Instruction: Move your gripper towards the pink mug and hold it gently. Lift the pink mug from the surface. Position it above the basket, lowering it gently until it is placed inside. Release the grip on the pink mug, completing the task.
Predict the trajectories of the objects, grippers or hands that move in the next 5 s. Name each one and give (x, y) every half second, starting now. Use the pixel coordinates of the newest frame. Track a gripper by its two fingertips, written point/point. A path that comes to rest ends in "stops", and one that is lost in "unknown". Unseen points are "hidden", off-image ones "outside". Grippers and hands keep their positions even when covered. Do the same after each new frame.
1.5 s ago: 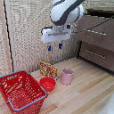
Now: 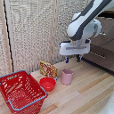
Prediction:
pink mug: (67, 77) (67, 77) (67, 77) (67, 77) (68, 77) (69, 77) (70, 72) (71, 64) (66, 58) (60, 53) (53, 47)
gripper: (79, 60)/(69, 61) (80, 67)/(70, 68) (81, 74)/(71, 74) (81, 76)/(71, 77) (78, 76)/(73, 77) (76, 76)/(75, 76) (78, 72)/(77, 72) (79, 63)/(78, 63) (77, 55)/(76, 55) (69, 53)/(68, 53) (59, 47)/(58, 47)

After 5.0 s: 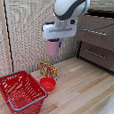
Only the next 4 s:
pink mug: (53, 47) (43, 48) (29, 49) (22, 62) (17, 75) (15, 87) (17, 94) (19, 97) (22, 98)
gripper: (59, 47)/(58, 47) (50, 47)/(49, 47) (38, 48)/(37, 48) (29, 59)/(28, 59) (24, 72)/(24, 73) (20, 85)/(19, 85) (23, 91)/(22, 91) (25, 94)/(24, 94) (26, 91)/(20, 94)

